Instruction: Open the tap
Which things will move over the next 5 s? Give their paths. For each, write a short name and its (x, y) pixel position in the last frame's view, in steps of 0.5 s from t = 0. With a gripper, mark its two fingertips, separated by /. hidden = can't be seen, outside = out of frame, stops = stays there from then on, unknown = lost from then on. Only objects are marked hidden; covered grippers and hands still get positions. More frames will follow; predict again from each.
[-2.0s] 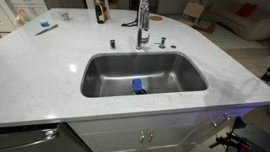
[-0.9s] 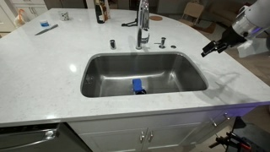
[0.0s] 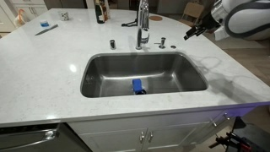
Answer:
gripper: (196, 35)/(186, 38) (191, 31)/(182, 36) (189, 30)/(180, 35) (181, 27)/(173, 32) (174, 27)/(166, 32) (166, 27)/(160, 32) (163, 31)/(158, 36) (162, 34)/(157, 39) (158, 35)/(151, 40) (160, 32)/(151, 37) (159, 33)/(150, 38)

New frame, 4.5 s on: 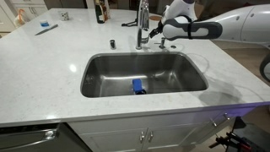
gripper: (160, 32)/(151, 37) (159, 33)/(150, 38) (157, 34)/(148, 38) (155, 33)/(146, 35) (158, 30)/(148, 33) (158, 31)/(148, 34) (158, 33)/(148, 36) (158, 32)/(148, 35) (162, 29)/(152, 32) (166, 32)/(156, 35) (166, 32)/(156, 35)

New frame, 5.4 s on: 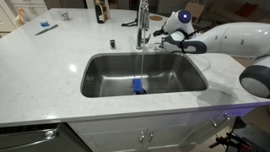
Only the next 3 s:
gripper: (166, 32)/(156, 35) (166, 32)/(156, 35) (166, 32)/(156, 35) (166, 32)/(156, 36) (165, 29)/(156, 33) (168, 26)/(159, 30) (171, 24)/(162, 29)

